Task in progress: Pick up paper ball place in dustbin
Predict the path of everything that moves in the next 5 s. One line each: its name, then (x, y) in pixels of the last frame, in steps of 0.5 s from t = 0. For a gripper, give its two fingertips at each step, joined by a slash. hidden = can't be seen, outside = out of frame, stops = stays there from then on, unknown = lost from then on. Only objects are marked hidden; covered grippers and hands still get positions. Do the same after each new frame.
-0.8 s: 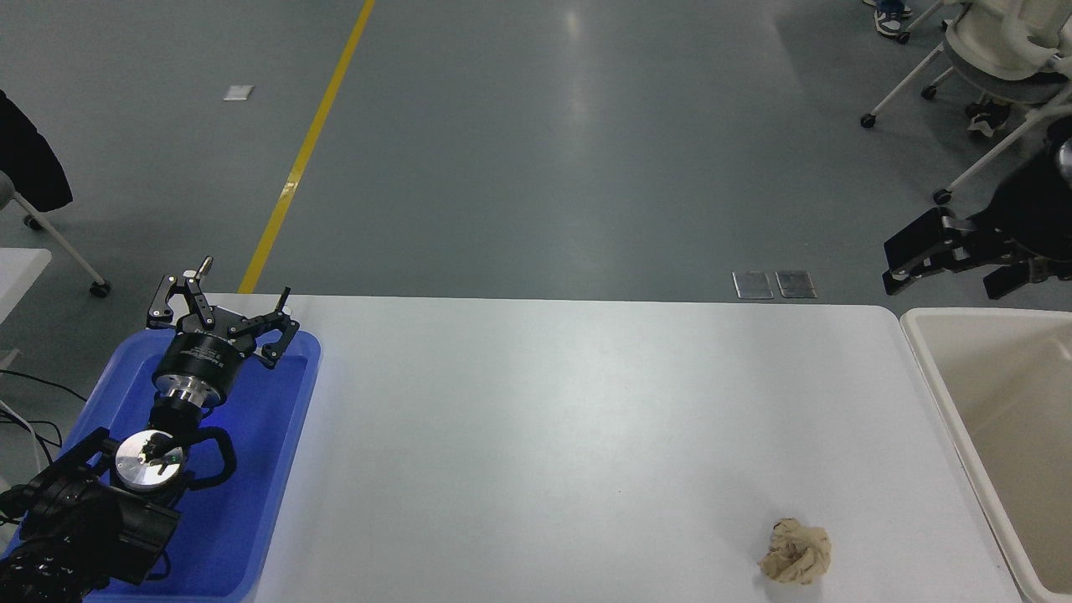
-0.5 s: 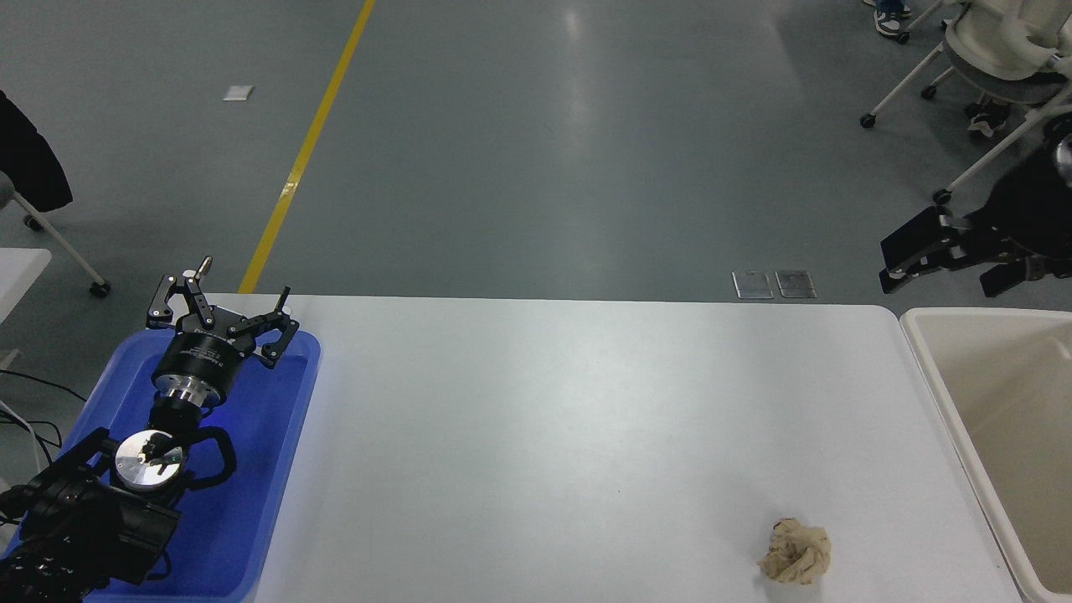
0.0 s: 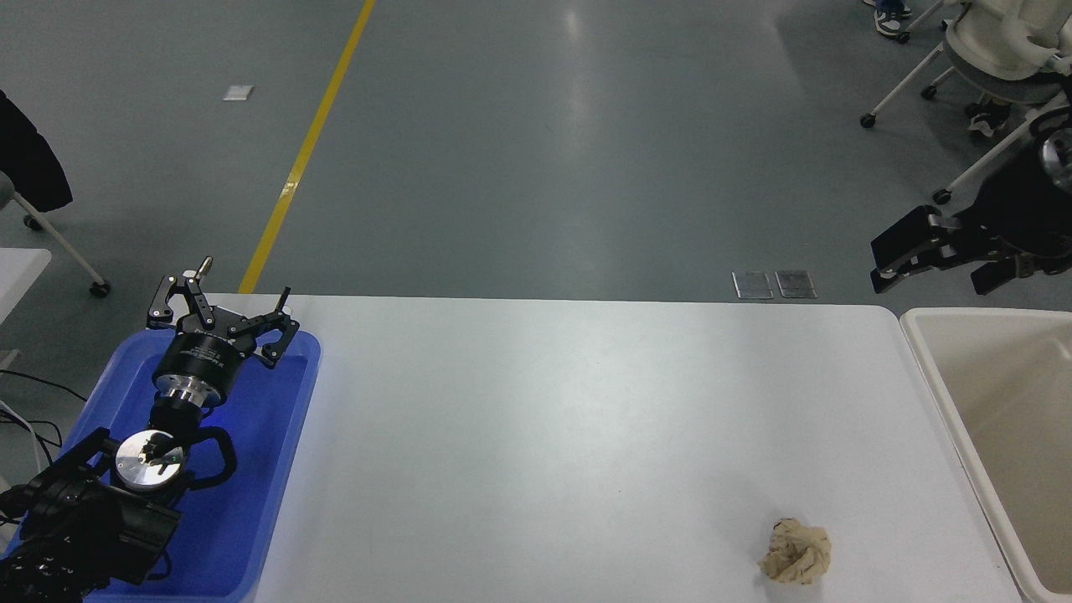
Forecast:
crumpled brown paper ball: (797, 551) (797, 551) (797, 551) (797, 551) (797, 551) (797, 551) (797, 551) (797, 551) (797, 551) (804, 558) (816, 456)
robot's right gripper: (881, 286)/(975, 289) (876, 276)/(970, 276) (857, 268)/(948, 269) (855, 256)/(947, 264) (841, 277)/(929, 287) (799, 406)/(879, 415) (770, 477)/(845, 489) (775, 517)/(849, 532) (771, 536)/(843, 556) (806, 567)/(806, 567) (821, 471)/(821, 471)

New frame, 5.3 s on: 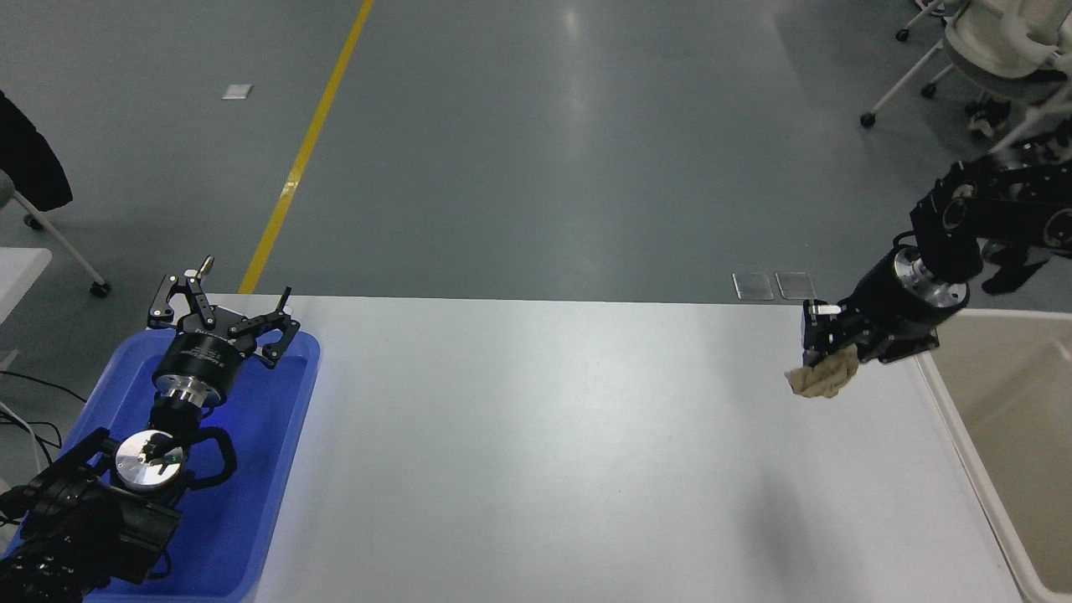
crumpled brown paper ball: (824, 370) (849, 262) (918, 230) (1002, 236) (1049, 272) (1050, 338) (1044, 393) (1047, 423) (1050, 432) hidden hidden
robot's right gripper: (823, 367)/(823, 367) (847, 252)/(847, 252) (922, 221)/(922, 221) (1025, 236)/(1025, 236) outside (1070, 353)/(1070, 353) (1066, 407)/(1066, 407) (1063, 422)/outside (1055, 408)/outside (1027, 310)/outside (936, 181)/(955, 243)

